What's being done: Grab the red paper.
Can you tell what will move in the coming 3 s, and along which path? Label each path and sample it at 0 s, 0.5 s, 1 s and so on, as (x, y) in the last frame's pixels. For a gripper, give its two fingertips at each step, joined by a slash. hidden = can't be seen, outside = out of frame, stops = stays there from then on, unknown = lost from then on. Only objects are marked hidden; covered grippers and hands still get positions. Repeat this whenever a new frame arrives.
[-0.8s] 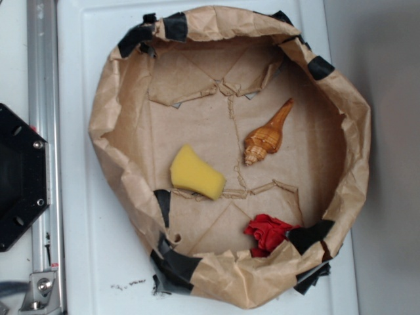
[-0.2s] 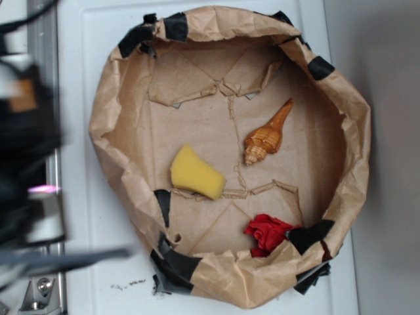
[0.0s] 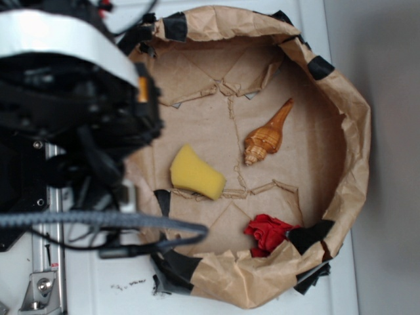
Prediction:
crumpled red paper: (270, 235) (270, 235) (270, 235) (275, 244) (276, 247) (272, 220) (276, 151)
robot's right gripper: (128, 116)/(127, 201) (236, 116)/(222, 181) (279, 168)/(246, 219) (287, 216)/(248, 265) (305, 248)/(271, 287) (281, 217)/(263, 247) (236, 117)/(235, 144)

